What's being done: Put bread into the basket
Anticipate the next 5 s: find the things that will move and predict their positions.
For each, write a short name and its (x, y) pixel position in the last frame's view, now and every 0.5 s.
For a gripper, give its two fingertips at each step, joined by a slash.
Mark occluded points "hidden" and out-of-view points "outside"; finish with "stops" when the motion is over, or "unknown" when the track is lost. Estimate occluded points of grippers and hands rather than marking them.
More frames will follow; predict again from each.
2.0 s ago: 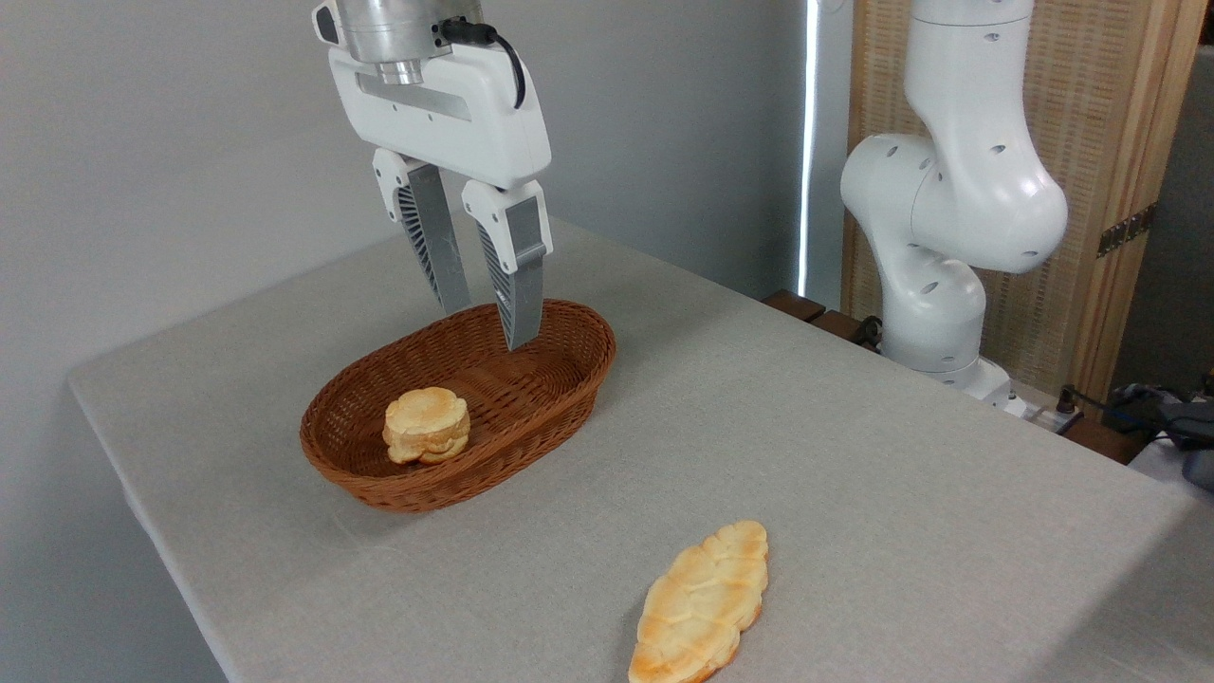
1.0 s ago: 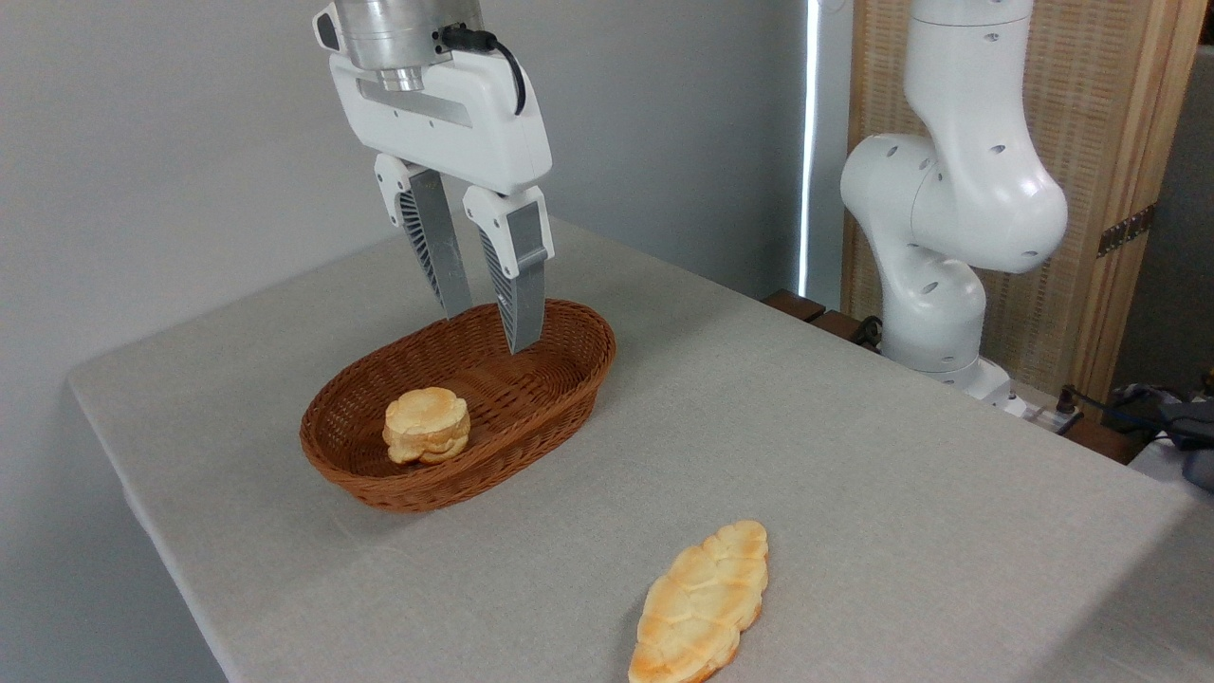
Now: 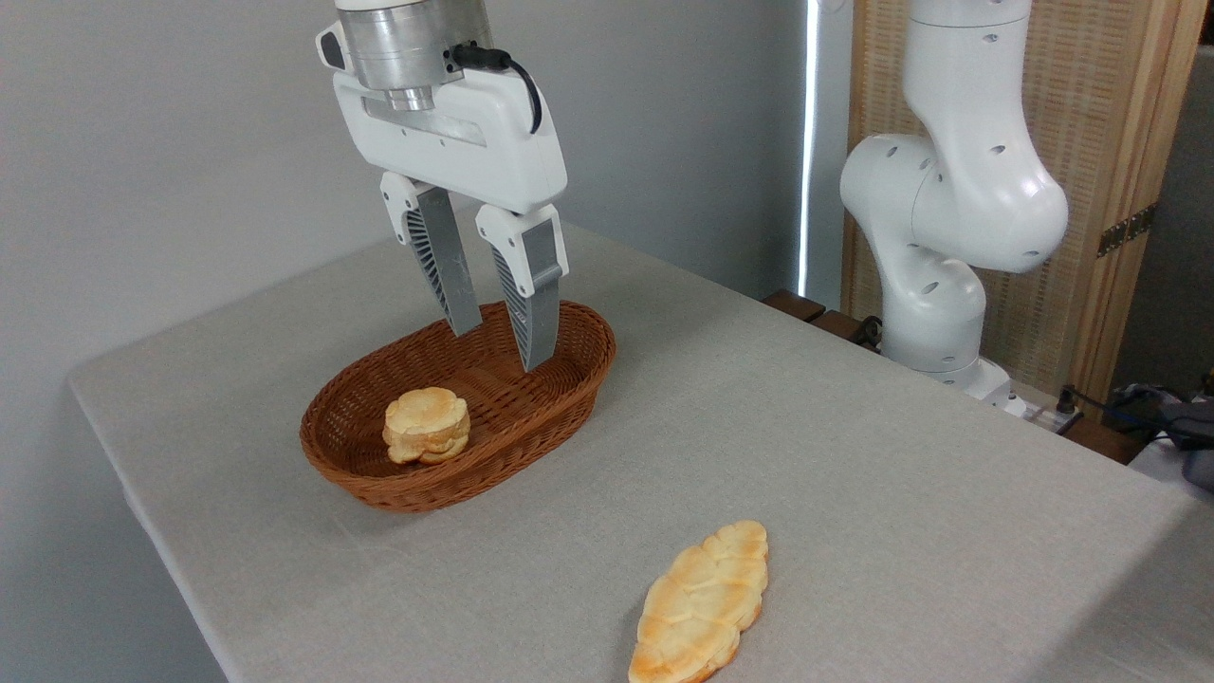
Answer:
robot gripper: (465, 334)/(533, 370) (478, 345)/(552, 379) (484, 349)/(565, 385) (478, 364)/(563, 400) (505, 391)/(594, 429) (534, 421)/(623, 463) (569, 468)/(646, 518) (604, 514)/(669, 573) (643, 552)/(707, 615) (660, 566)/(723, 628) (654, 567)/(722, 625)

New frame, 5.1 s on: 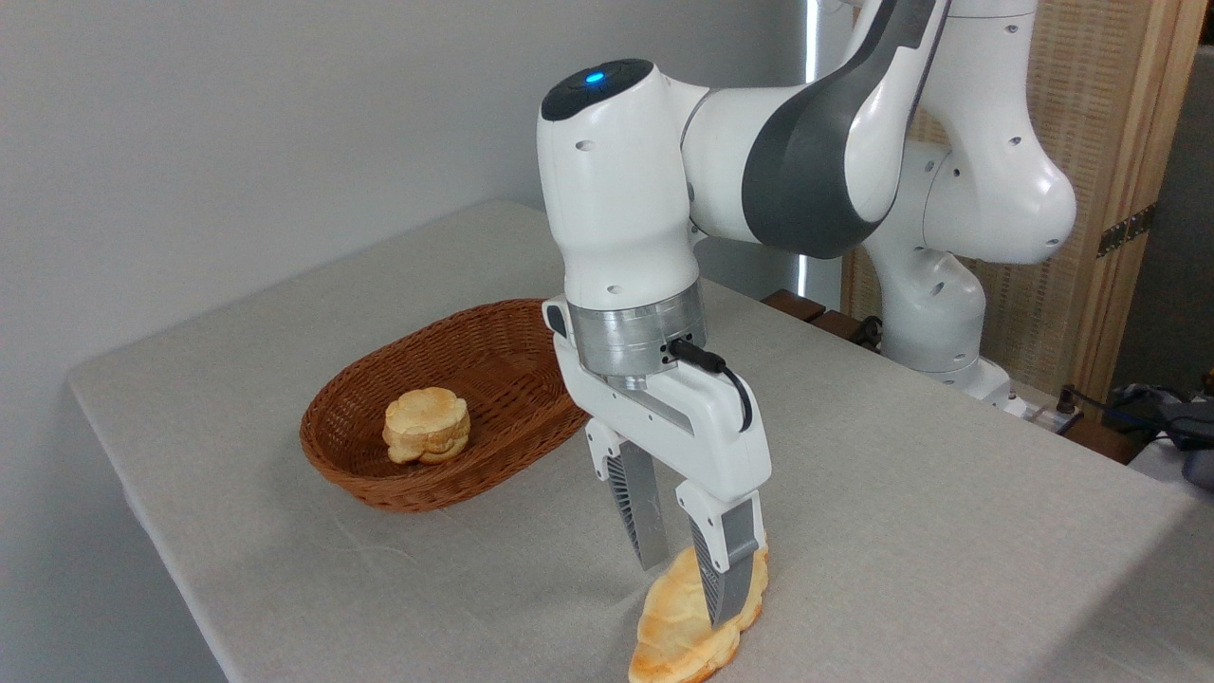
long braided bread: (700, 605) (700, 605) (700, 605) (700, 606) (701, 606) (696, 603) (693, 594) (690, 590) (685, 584) (606, 460) (500, 330)
robot gripper: (653, 567)/(721, 624) (648, 567)/(716, 624) (657, 575)/(724, 632) (661, 577)/(729, 634) (666, 578)/(734, 639) (675, 582)/(746, 645) (673, 582)/(739, 641) (670, 581)/(728, 634) (675, 581)/(708, 613) (602, 455)/(632, 480) (496, 329)/(524, 348)

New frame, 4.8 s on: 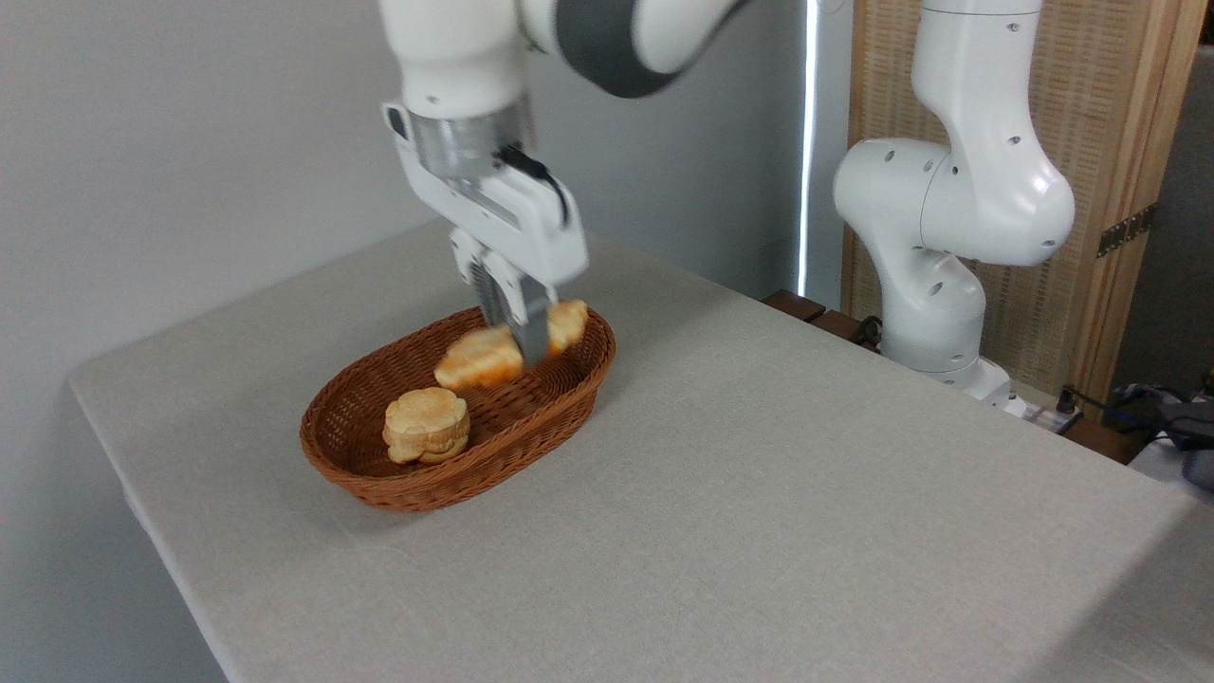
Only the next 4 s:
long braided bread: (510, 345) (484, 307) (482, 332) (480, 357) stops
robot gripper: (508, 343)/(537, 364) (478, 307)/(505, 324) (469, 303)/(506, 329) (461, 298)/(506, 334) (429, 279)/(480, 319) (439, 290)/(500, 331) (443, 294)/(508, 336) (438, 321)/(503, 362) (441, 342)/(506, 385)

